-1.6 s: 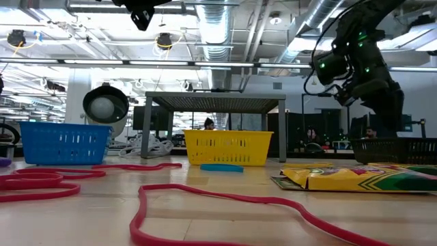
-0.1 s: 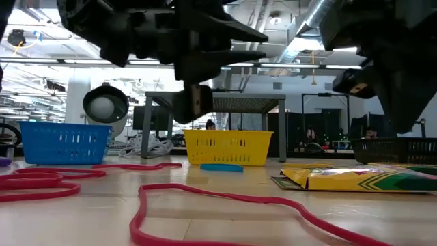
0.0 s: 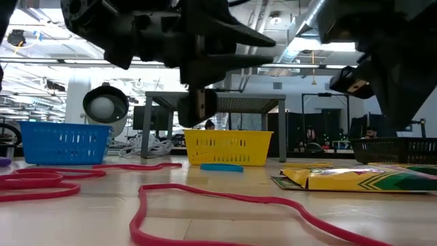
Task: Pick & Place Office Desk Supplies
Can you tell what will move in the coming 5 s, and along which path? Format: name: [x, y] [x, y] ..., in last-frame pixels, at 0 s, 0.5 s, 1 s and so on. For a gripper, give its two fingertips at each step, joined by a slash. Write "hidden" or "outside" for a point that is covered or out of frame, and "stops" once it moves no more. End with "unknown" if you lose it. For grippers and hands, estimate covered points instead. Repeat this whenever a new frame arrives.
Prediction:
yellow and green Crayola crayon box: [362, 179] [362, 179] [362, 179] [361, 180] [343, 177] [337, 174] [336, 174] [329, 169] [324, 161] [327, 149] [313, 125]
robot's left gripper: [271, 57]/[272, 45] [280, 70]/[282, 59] [277, 135]/[281, 125] [283, 149]/[287, 139] [242, 181]/[247, 174] [213, 172]/[217, 166] [235, 153]/[245, 134] [252, 159]/[270, 125] [270, 139]/[275, 128] [277, 127]/[277, 126] [282, 99]/[282, 98]
robot's right gripper: [396, 130]/[396, 130] [395, 146]/[395, 146] [396, 151]/[396, 151] [405, 175]/[405, 175] [392, 195]/[392, 195] [376, 193]/[376, 193] [377, 194]/[377, 194] [373, 192]/[373, 192] [363, 187]/[363, 187] [365, 187]/[365, 187] [363, 133]/[363, 133]

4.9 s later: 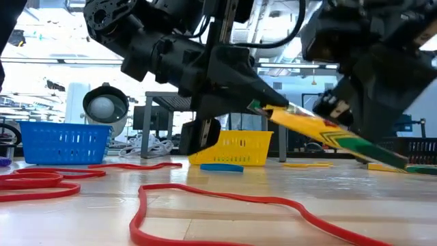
yellow and green Crayola crayon box: [329, 134] [269, 102] [208, 70] [147, 57] [93, 69] [63, 88] [68, 113] [73, 121] [73, 120] [75, 118] hidden
blue plastic basket: [65, 143] [65, 143] [65, 143] [65, 143] [65, 143] [65, 143] [69, 143] [73, 143] stops
robot's left gripper: [282, 105]/[282, 104] [276, 106]/[276, 106] [206, 50]/[206, 50] [129, 53]/[129, 52] [85, 45]/[85, 45] [54, 74]/[54, 74] [65, 103]/[65, 103] [64, 108]/[66, 107] [85, 88]/[91, 82] [79, 92]/[83, 88] [88, 106]/[89, 105]
robot's right gripper: [361, 145]/[361, 145] [348, 88]/[347, 89] [339, 49]/[339, 49] [336, 53]/[336, 53] [331, 57]/[331, 57] [327, 58]/[327, 58] [332, 55]/[332, 55] [331, 54]/[331, 54] [331, 54]/[331, 54] [337, 51]/[337, 51] [341, 47]/[341, 47]

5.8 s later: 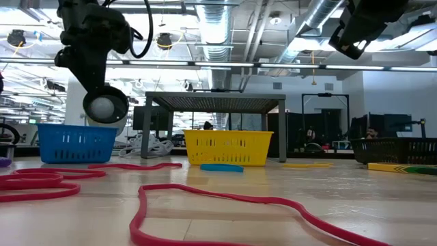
red coil keychain: hidden hidden hidden hidden hidden hidden hidden hidden hidden [72, 57] [145, 40]
robot's left gripper: [94, 93]/[101, 88] [60, 50]/[65, 29] [89, 12]/outside outside outside outside outside outside outside [60, 88]/[60, 88] [165, 34]/[165, 34]
robot's right gripper: [344, 43]/[344, 43] [326, 23]/[326, 23] [322, 1]/[322, 1] [316, 2]/[316, 2] outside outside outside outside outside outside outside

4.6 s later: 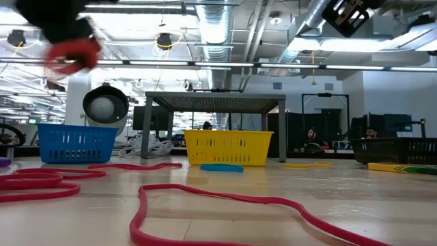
red coil keychain: [72, 57] [163, 36] [197, 87] [210, 92] [207, 100] [212, 112] [217, 124] hidden hidden hidden hidden
robot's left gripper: [98, 65]/[98, 65] [172, 44]/[172, 43] [204, 88]/[204, 88] [215, 93]/[215, 93] [212, 102]/[212, 102] [221, 126]/[221, 126] [221, 127]/[221, 127] [220, 127]/[221, 127] [219, 124]/[220, 124] [225, 30]/[222, 26] [226, 108]/[223, 106]

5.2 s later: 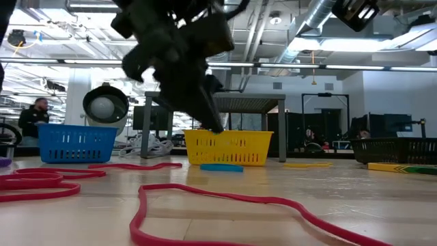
blue rubber band: [222, 167] [222, 167] [222, 167] [220, 167] [221, 151] [245, 67] [249, 2] [247, 1] [247, 1] [243, 1] hidden
robot's left gripper: [219, 131]/[217, 131] [214, 143]/[209, 145] [217, 155]/[211, 159] [217, 170]/[212, 174] [213, 168]/[213, 168] [254, 1]/[254, 1] outside outside outside outside outside

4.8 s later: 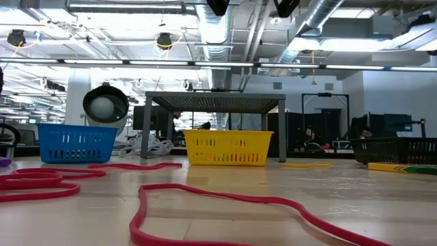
blue rubber band: hidden hidden hidden hidden hidden [380, 77] [386, 97] [394, 118] [402, 126] [404, 131] hidden
robot's left gripper: outside outside outside outside outside outside outside outside [176, 16]/[176, 15] stops
robot's right gripper: outside outside outside outside [333, 12]/[333, 12] [371, 74]/[371, 74] [380, 102]/[380, 102] [384, 118]/[384, 118] [396, 130]/[396, 130] [401, 138]/[403, 139] [393, 138]/[400, 141]

